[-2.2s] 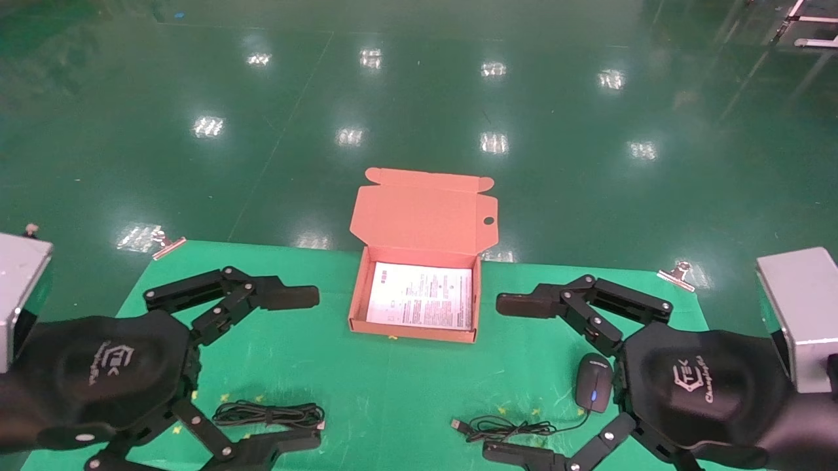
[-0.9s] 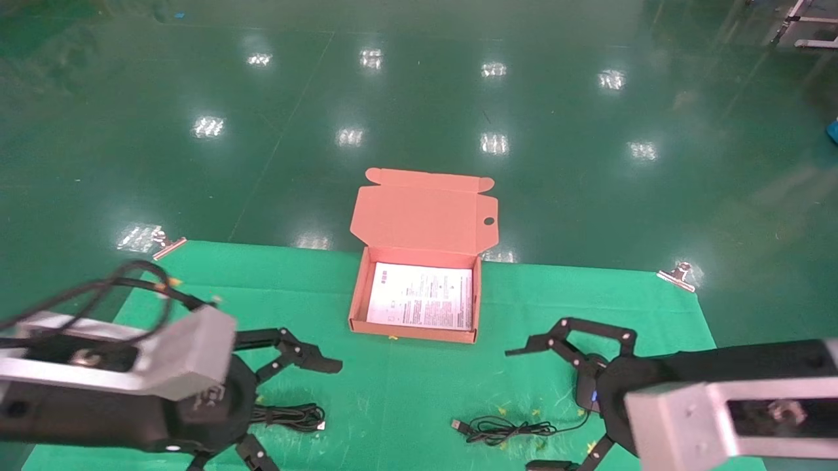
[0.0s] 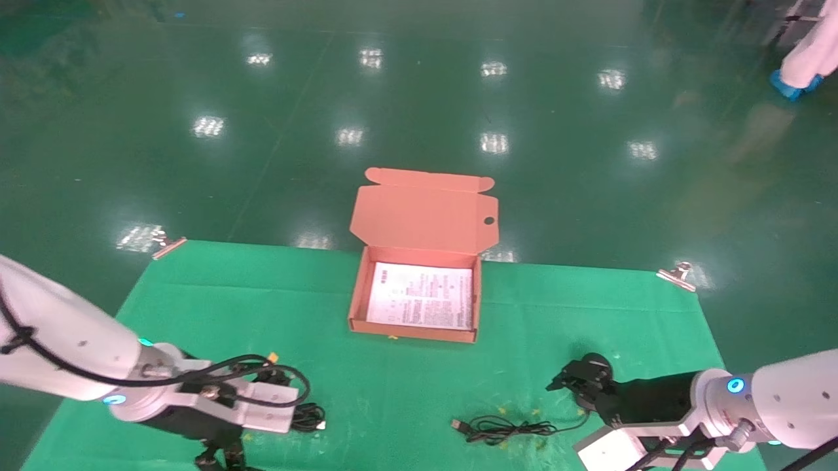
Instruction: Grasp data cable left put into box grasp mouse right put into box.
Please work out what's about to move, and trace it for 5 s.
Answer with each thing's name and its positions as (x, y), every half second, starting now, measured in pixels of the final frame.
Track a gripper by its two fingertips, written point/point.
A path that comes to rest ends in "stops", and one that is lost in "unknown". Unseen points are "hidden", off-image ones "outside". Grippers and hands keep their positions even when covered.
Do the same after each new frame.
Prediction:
coiled black data cable: (268, 415) (268, 415) (268, 415) (268, 415) (268, 415) (270, 415) (272, 407) (273, 378) (287, 283) (312, 164) (308, 149)
black wired mouse: (593, 382) (593, 382) (593, 382) (593, 382) (593, 382) (593, 382) (593, 382) (595, 368) (556, 292) (466, 179) (460, 159)
robot's left gripper: outside/(277, 411) (259, 461)/(269, 403) (259, 449)/(262, 396) (256, 443)/(259, 393) (257, 438)/(260, 394) (260, 429)/(262, 403) (261, 422)/(262, 412) (262, 415)/(263, 409) (271, 315)/(271, 309) (296, 181)/(296, 175) (291, 159)/(290, 153)
robot's right gripper: (587, 455)/(553, 401) (569, 460)/(544, 405) (547, 453)/(527, 400) (540, 446)/(523, 396) (538, 442)/(522, 396) (533, 435)/(522, 404) (528, 425)/(524, 413) (527, 417)/(526, 413) (532, 284)/(532, 281) (456, 110)/(457, 107) (429, 71)/(430, 68)

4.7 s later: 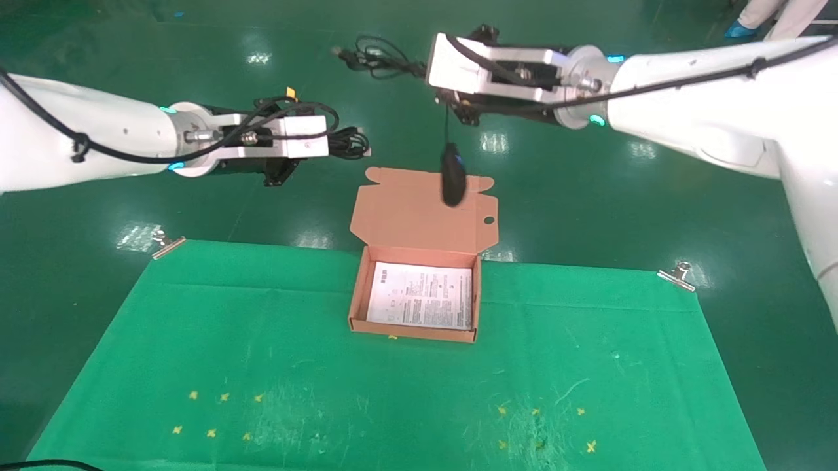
coiled black data cable: (314, 145) (304, 152) (266, 186) (250, 197) (234, 208) (219, 220) (245, 232) (338, 256) (385, 261) (414, 266) (419, 274)
black wired mouse: (453, 175) (465, 148) (419, 225) (413, 254) (408, 283) (402, 313) stops
robot's left gripper: (296, 162)/(296, 156) (284, 168)/(284, 162) (247, 200)/(247, 193) (200, 232)/(199, 225) (192, 237)/(191, 231) (193, 238)/(192, 231) (254, 250)/(254, 244) (342, 264)/(342, 259) (381, 265)/(381, 260) (400, 271)/(401, 266) (405, 272)/(406, 266)
robot's right gripper: (435, 81)/(436, 78) (430, 88)/(430, 85) (413, 161)/(413, 158) (390, 209)/(390, 206) (395, 251)/(395, 249) (427, 282)/(427, 280) (445, 290)/(447, 282) (512, 267)/(521, 242) (578, 258)/(595, 215) (599, 257)/(622, 206) (601, 253)/(625, 200)

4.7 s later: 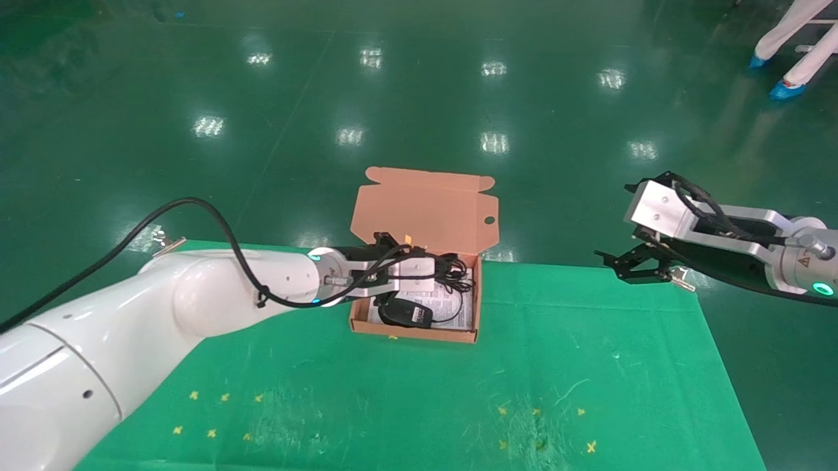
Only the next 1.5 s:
coiled black data cable: (422, 268) (418, 277) (414, 286) (411, 293)
robot's left gripper: (404, 272)/(405, 267) (403, 273)/(404, 264) (383, 214)/(382, 188) (379, 211)/(368, 169)
robot's right gripper: (601, 255)/(624, 203) (601, 253)/(624, 201) (618, 215)/(642, 158) (606, 227)/(628, 168)

